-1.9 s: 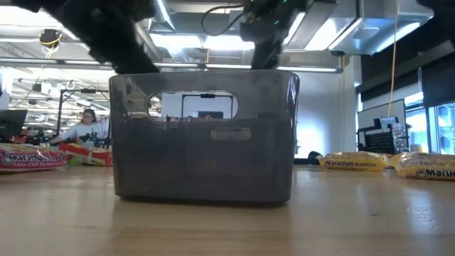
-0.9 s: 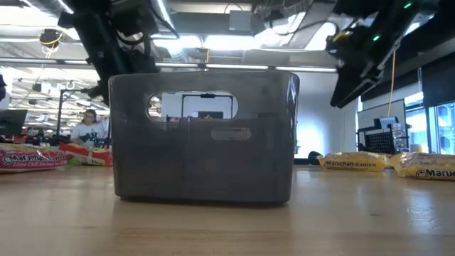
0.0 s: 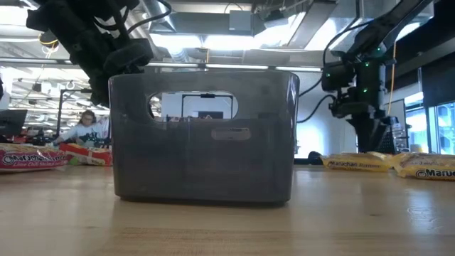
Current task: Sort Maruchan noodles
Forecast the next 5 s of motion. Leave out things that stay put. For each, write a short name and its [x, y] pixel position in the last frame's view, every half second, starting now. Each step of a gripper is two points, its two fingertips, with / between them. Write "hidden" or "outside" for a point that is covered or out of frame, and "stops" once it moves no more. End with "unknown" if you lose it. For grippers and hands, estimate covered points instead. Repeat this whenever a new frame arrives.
yellow ramen packet: [358, 162] [377, 162] stops
red beef ramen packet: hidden hidden hidden hidden [354, 161] [341, 161] [323, 156] [313, 158] [311, 161] [324, 162] [346, 165]
robot's left gripper: [148, 122]/[154, 119] [150, 121]/[156, 118] [154, 118]/[159, 114] [154, 118]/[160, 114] [154, 118]/[160, 114] [155, 117]/[160, 114] [156, 116]/[161, 113] [156, 116]/[162, 112] [159, 114]/[164, 110] [158, 112]/[163, 106] [152, 101]/[154, 92]
robot's right gripper: [362, 147]/[369, 148] [385, 135]/[389, 136] [346, 136]/[356, 133] [359, 145]/[359, 145] [354, 150]/[354, 150] [335, 151]/[335, 151] [307, 149]/[307, 149] [304, 144]/[304, 144] [309, 137]/[309, 137] [306, 149]/[306, 149] [321, 152]/[321, 152]

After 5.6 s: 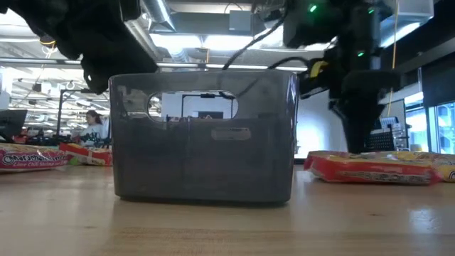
dark gray translucent bin: [203, 137] [203, 137] [203, 137] [203, 137] [197, 136] [177, 135] [152, 134] [127, 133] [122, 132] stops
red beef ramen packet: [371, 169] [396, 173] [421, 177] [446, 181] [446, 181] [441, 173] [434, 163] [427, 153] [435, 106] [444, 58] [442, 45]
robot's left gripper: [159, 87]/[158, 71] outside outside outside outside outside outside outside outside outside outside
robot's right gripper: [362, 155]/[362, 155] [453, 158]/[453, 158] outside outside outside outside outside outside outside outside outside

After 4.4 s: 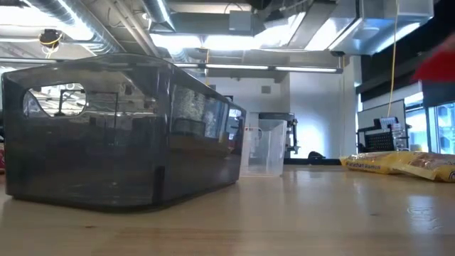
red beef ramen packet: [444, 60] [443, 48] [441, 35] [442, 22] [444, 9] [444, 3] hidden hidden [402, 1] [316, 4] [282, 2]
robot's right gripper: outside outside outside outside outside outside outside outside outside [454, 15]/[396, 62] outside/[303, 15]

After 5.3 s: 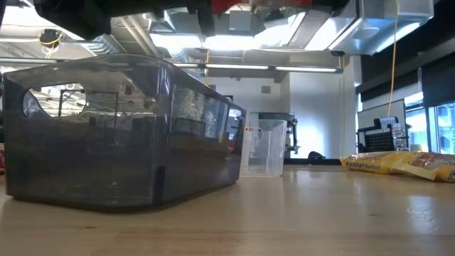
red beef ramen packet: [262, 1] [253, 1] [270, 11] [275, 37] [266, 67] [266, 67] [266, 68] [282, 59] [288, 48] [287, 52] [274, 43]
robot's left gripper: outside outside outside [212, 11]/outside [241, 48]/[244, 28] [252, 73]/[256, 54] [250, 67]/[252, 57] [268, 63]/[272, 53] [272, 57]/[276, 47] [262, 64]/[269, 49] [213, 56]/[211, 40]
robot's right gripper: outside outside outside [288, 70]/[287, 73] [285, 76]/[284, 79] [285, 76]/[284, 79] [312, 54]/[303, 68] [313, 10]/[299, 39] [279, 31]/[272, 53] [275, 41]/[272, 46] [263, 35]/[263, 38]

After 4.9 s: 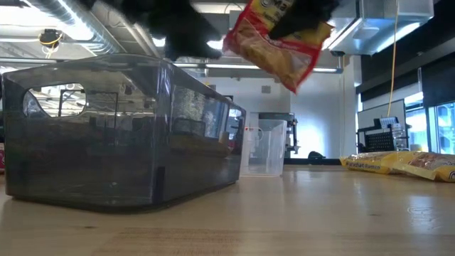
red beef ramen packet: [280, 37] [251, 68] [232, 102] [231, 128] [231, 139] [231, 144] stops
robot's left gripper: [219, 56]/[220, 41] [201, 71]/[198, 58] [197, 74]/[192, 59] [197, 74]/[193, 59] [197, 74]/[193, 59] [197, 74]/[192, 59] [195, 67]/[188, 49] [195, 65]/[195, 48] [129, 103]/[142, 102] [119, 136]/[134, 136] [115, 152]/[129, 154]
robot's right gripper: [268, 30]/[266, 34] [243, 62]/[243, 62] [223, 101]/[224, 101] [223, 127]/[223, 127] [225, 133]/[226, 131] [220, 120]/[223, 118] [268, 67]/[266, 77] [323, 64]/[313, 81] [349, 40]/[328, 65] [338, 66]/[319, 88] [325, 77]/[311, 94]

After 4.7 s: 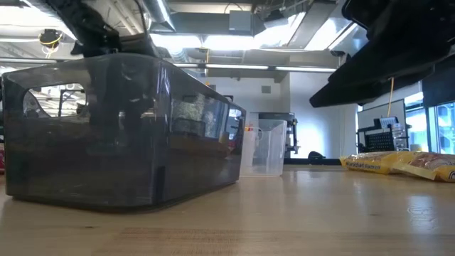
dark gray translucent bin: [122, 132] [122, 132] [122, 132] [122, 132] [122, 132] [122, 132] [132, 132] stops
red ramen packet: hidden hidden hidden hidden hidden [101, 128] [94, 89] [126, 57] [158, 24] [174, 17] [212, 16]
robot's left gripper: [122, 141]/[136, 141] [113, 151]/[126, 155] [117, 152]/[119, 153] [129, 151]/[129, 151] [139, 123]/[140, 123] [123, 118]/[123, 118] [120, 75]/[120, 75] outside outside outside outside
robot's right gripper: [330, 75]/[314, 94] [322, 78]/[310, 93] [320, 78]/[309, 93] [323, 77]/[311, 94] [318, 74]/[307, 93] [308, 66]/[297, 93] [305, 68]/[295, 91] [268, 39]/[266, 57] outside/[201, 11] outside outside

